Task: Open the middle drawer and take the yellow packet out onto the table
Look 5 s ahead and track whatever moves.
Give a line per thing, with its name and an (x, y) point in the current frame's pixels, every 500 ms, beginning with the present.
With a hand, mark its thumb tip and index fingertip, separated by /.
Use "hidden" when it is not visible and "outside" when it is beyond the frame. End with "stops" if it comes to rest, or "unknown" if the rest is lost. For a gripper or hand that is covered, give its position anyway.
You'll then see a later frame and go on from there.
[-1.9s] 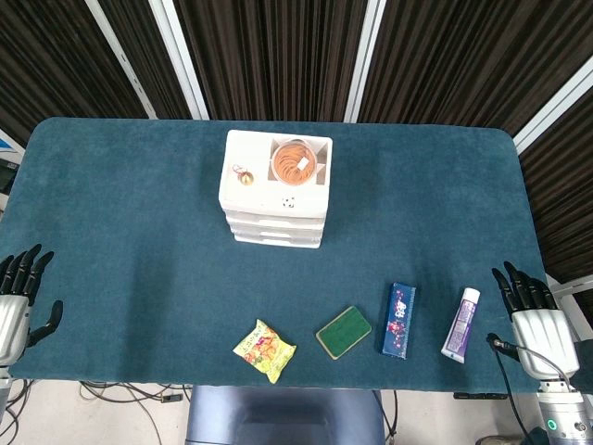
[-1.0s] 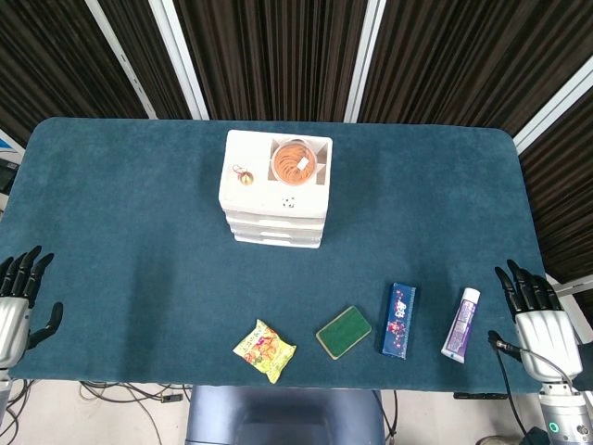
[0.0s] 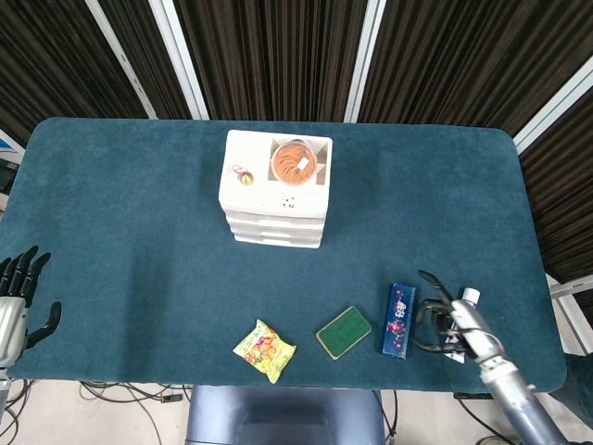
right robot hand: (413, 339)/(420, 272) (345, 325)/(339, 266) (301, 314)/(296, 258) (286, 300)/(285, 246) (277, 292)/(277, 239) (270, 287)/(269, 235) (266, 284)/(266, 233) (262, 282)/(263, 232) stops

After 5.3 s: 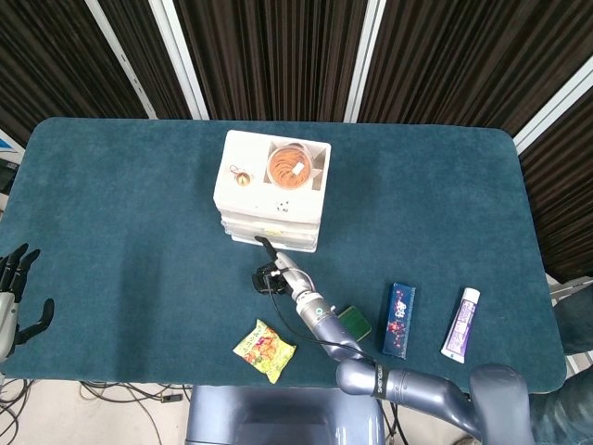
clear plastic middle drawer: (272, 216) (271, 220) (270, 223) (270, 223) (270, 223) (270, 223) (270, 223) (269, 225) (268, 231) (267, 239) (267, 246)
small yellow packet: (272, 226) (271, 230) (271, 232) (271, 233) (271, 233) (271, 233) (271, 233) (271, 234) (270, 240) (270, 247) (270, 254)
right robot hand: (256, 285)/(256, 237) (255, 290)/(253, 242) (258, 297)/(253, 248) (263, 303)/(255, 251) (271, 294)/(265, 241) (273, 291)/(268, 239) (270, 290)/(266, 239) (265, 291)/(261, 240) (263, 293)/(255, 249) (264, 299)/(254, 259) (266, 304)/(255, 266)

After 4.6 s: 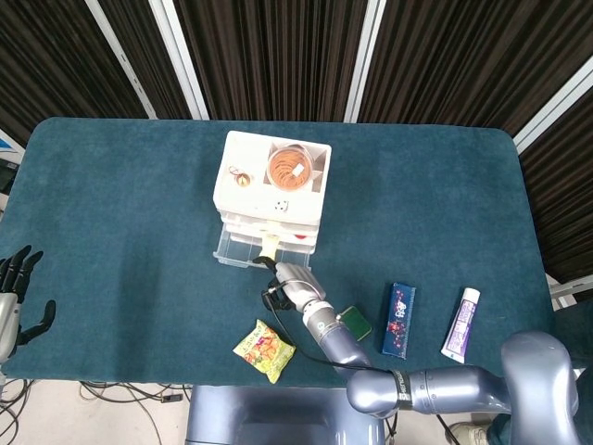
clear plastic middle drawer: (267, 241) (267, 248) (266, 249) stops
small yellow packet: (270, 248) (270, 255) (269, 257) (269, 259) stops
right robot hand: (265, 300)/(254, 261) (267, 305)/(255, 267) (266, 308)/(254, 270) (266, 310)/(253, 273) (265, 303)/(252, 263) (266, 287)/(243, 240) (260, 273)/(233, 233) (256, 269)/(230, 236) (258, 269)/(234, 241) (261, 269)/(240, 247) (261, 267)/(244, 252)

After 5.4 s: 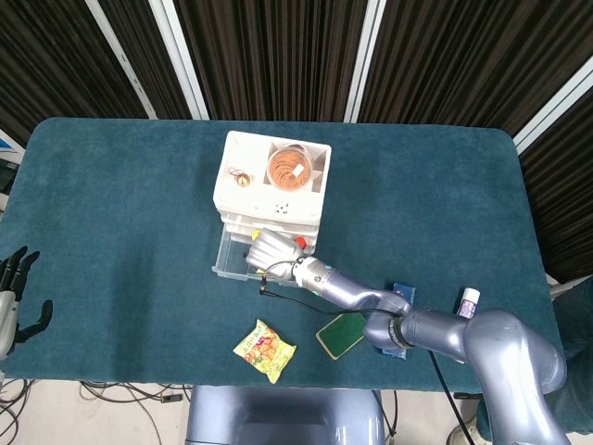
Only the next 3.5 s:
small yellow packet: (266, 261) (266, 261) (266, 261) (274, 256) (338, 254) (354, 259) (359, 265) (361, 267)
right robot hand: (261, 266)/(246, 255) (262, 265)/(253, 257) (263, 265)/(254, 256) (271, 260)/(260, 248) (337, 258)/(327, 244) (354, 263)/(345, 250) (361, 266)/(347, 238) (412, 265)/(405, 212)

